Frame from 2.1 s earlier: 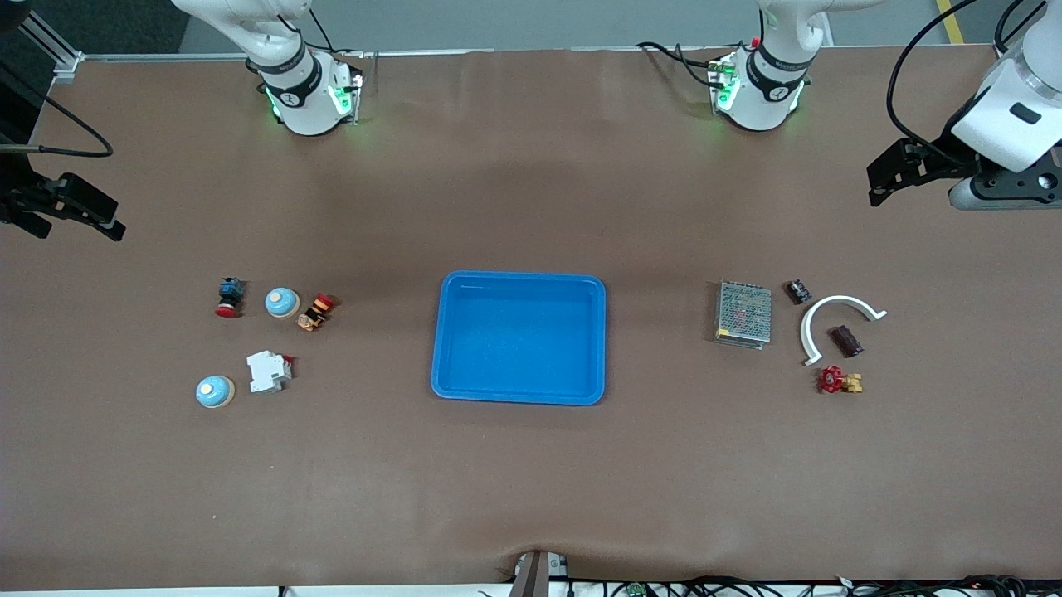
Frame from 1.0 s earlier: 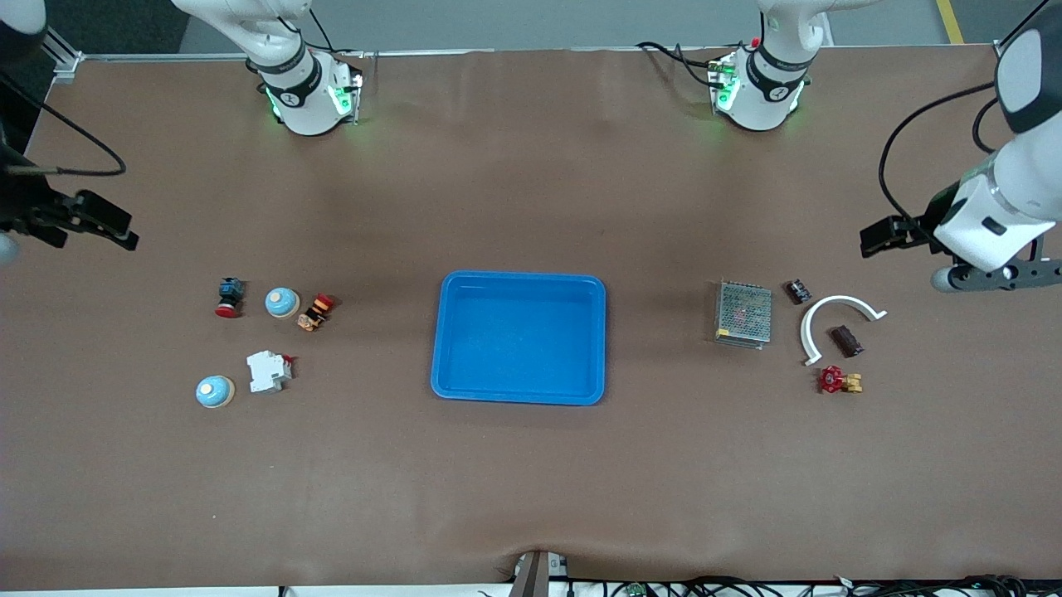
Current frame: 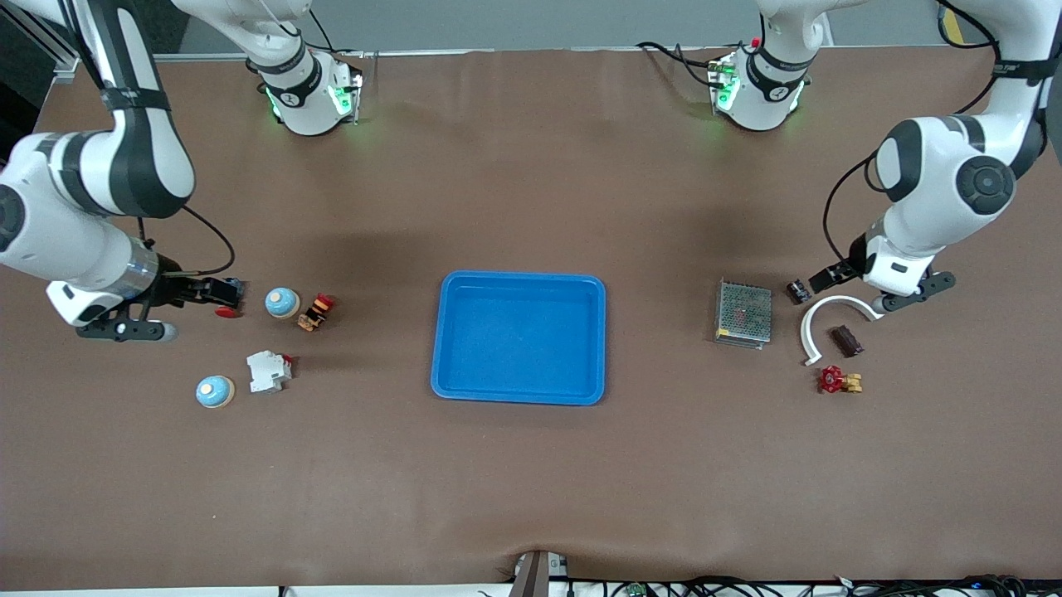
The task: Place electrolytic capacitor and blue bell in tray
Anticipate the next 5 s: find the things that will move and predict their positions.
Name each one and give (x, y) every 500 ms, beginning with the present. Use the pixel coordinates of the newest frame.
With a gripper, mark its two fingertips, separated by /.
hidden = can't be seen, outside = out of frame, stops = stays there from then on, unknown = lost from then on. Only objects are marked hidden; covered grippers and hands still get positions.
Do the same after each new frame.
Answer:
short black electrolytic capacitor: (798, 292) (798, 292) (798, 292) (792, 295) (781, 300) (727, 297) (636, 297) (595, 301) (587, 304) (579, 306) hidden
robot's left gripper: (817, 290)/(856, 273) (793, 300)/(823, 286) (782, 307)/(804, 296) (793, 308)/(805, 302) (802, 312)/(817, 306) (717, 313)/(731, 305) (629, 302)/(642, 292) (584, 310)/(594, 298) (566, 313)/(575, 301) (572, 317)/(579, 303) (569, 335)/(584, 304)
robot's right gripper: (183, 303)/(233, 304) (212, 298)/(258, 298) (229, 306)/(272, 306) (239, 307)/(281, 305) (246, 306)/(287, 304) (253, 307)/(293, 305) (253, 307)/(293, 304) (253, 308)/(292, 304) (255, 309)/(294, 305) (264, 310)/(291, 307) (257, 309)/(284, 306)

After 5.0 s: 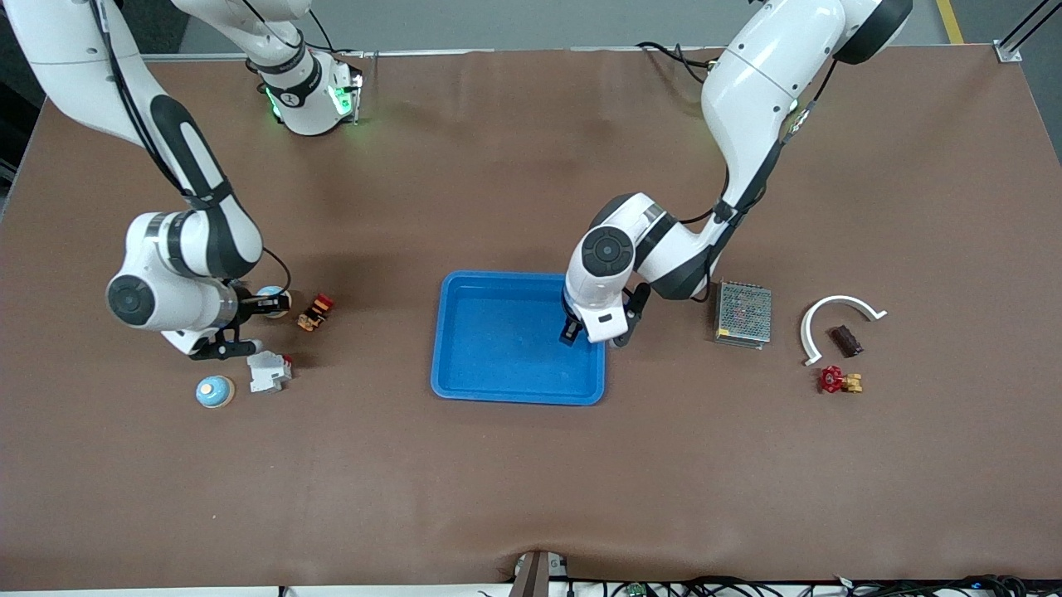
long dark brown electrolytic capacitor: (846, 340) (846, 340) hidden (846, 340) (846, 340) (846, 340) (846, 340) (846, 340) (848, 340) (824, 339) (724, 339)
light blue bell: (274, 302) (246, 302) (333, 297) (412, 309) (465, 315) (476, 314) (487, 312) stops
robot's left gripper: (569, 334)/(584, 303) (612, 374)/(633, 334) (759, 405)/(791, 368) (845, 382)/(886, 355) (874, 357)/(916, 332) (856, 346)/(895, 323) (844, 346)/(879, 326) (836, 350)/(862, 336) (843, 348)/(855, 342) (823, 342)/(836, 334) (723, 339)/(735, 330)
robot's right gripper: (258, 309)/(285, 306) (230, 311)/(263, 310) (319, 300)/(351, 308) (399, 310)/(428, 322) (447, 316)/(474, 328) (468, 314)/(495, 324) (468, 313)/(494, 322) (476, 306)/(503, 314) (469, 303)/(508, 315) (417, 311)/(463, 316) (305, 351)/(356, 341)

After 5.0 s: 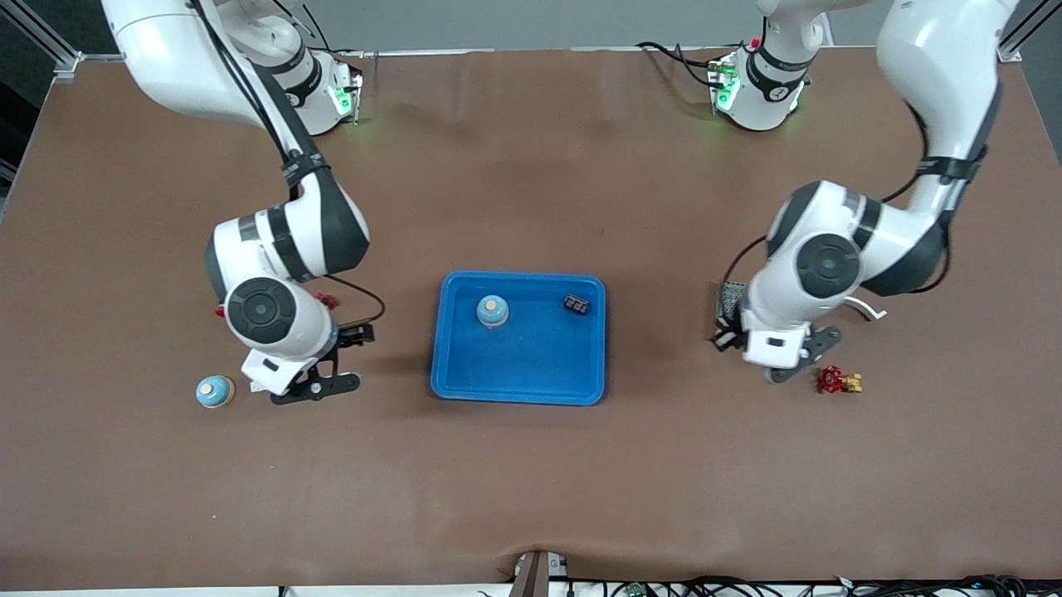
long dark brown electrolytic capacitor: (727, 338) (639, 348) (599, 356) (576, 361) stops
light blue bell: (214, 391) (214, 391) (214, 391) (214, 391) (214, 391) (214, 391) (214, 391) (215, 391) (219, 391) (229, 389) (248, 381)
robot's left gripper: (726, 339)/(739, 330) (636, 341)/(646, 330) (595, 356)/(603, 344) (572, 362)/(578, 350) (573, 365)/(580, 351) (572, 384)/(593, 347) (625, 393)/(656, 356) (705, 387)/(749, 355) (794, 368)/(850, 347) (881, 348)/(943, 333) (908, 314)/(979, 305)
robot's right gripper: (307, 350)/(359, 340) (219, 383)/(264, 352) (166, 411)/(199, 368) (192, 412)/(219, 370) (192, 413)/(218, 372) (201, 415)/(226, 375) (202, 415)/(227, 375) (206, 413)/(227, 379) (209, 411)/(228, 383) (212, 409)/(233, 382) (233, 396)/(263, 373)

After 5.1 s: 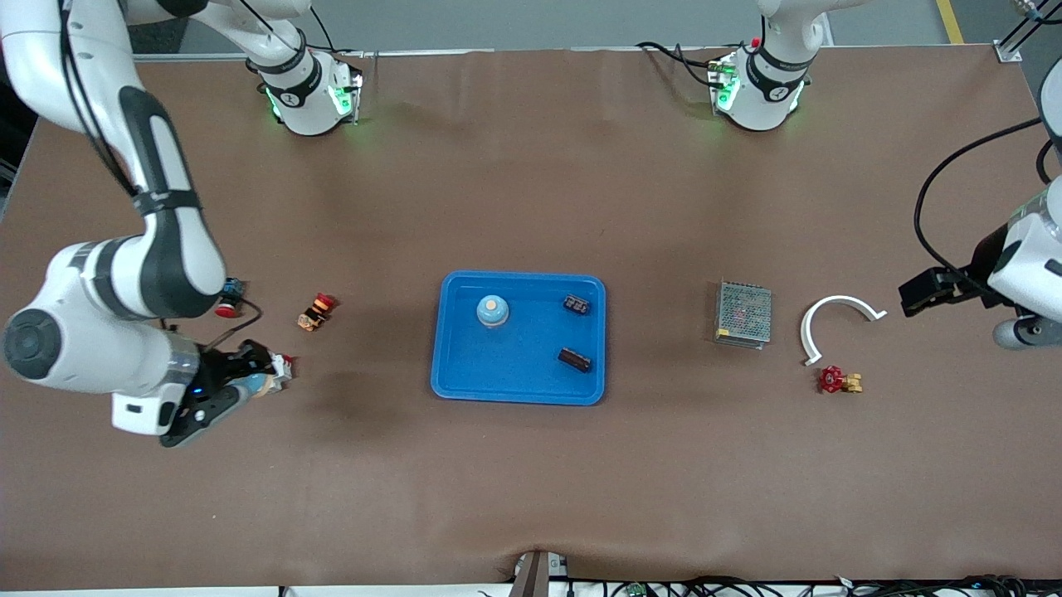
light blue bell: (251, 380) (361, 355) (446, 348) (470, 343) (487, 339) stops
robot's left gripper: (909, 309)/(981, 300) (911, 261)/(989, 254) (896, 221)/(975, 219) (894, 201)/(971, 198) (899, 192)/(976, 188) (896, 195)/(972, 193) (894, 196)/(970, 194) (889, 197)/(965, 196) (885, 202)/(960, 201) stops
robot's right gripper: (244, 392)/(275, 370) (355, 355)/(391, 347) (431, 349)/(465, 347) (460, 344)/(492, 341) (476, 339)/(507, 336) (476, 343)/(506, 339) (469, 346)/(511, 341) (452, 311)/(501, 304) (386, 229)/(445, 221) (252, 190)/(313, 183) (138, 218)/(199, 215)

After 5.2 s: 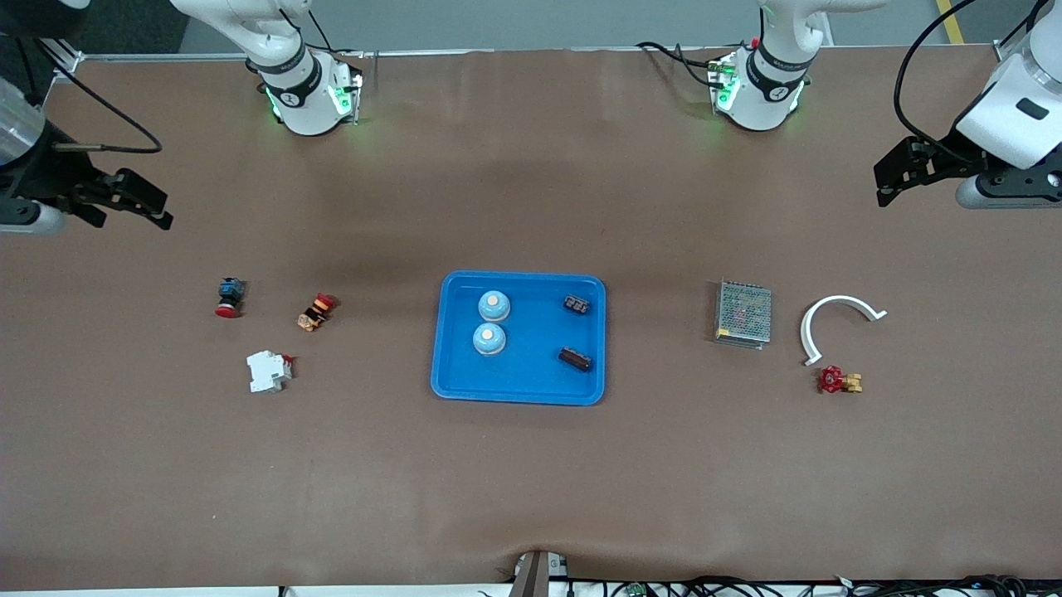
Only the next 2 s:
robot's right gripper: (109, 223)/(170, 225) (76, 244)/(139, 246) stops

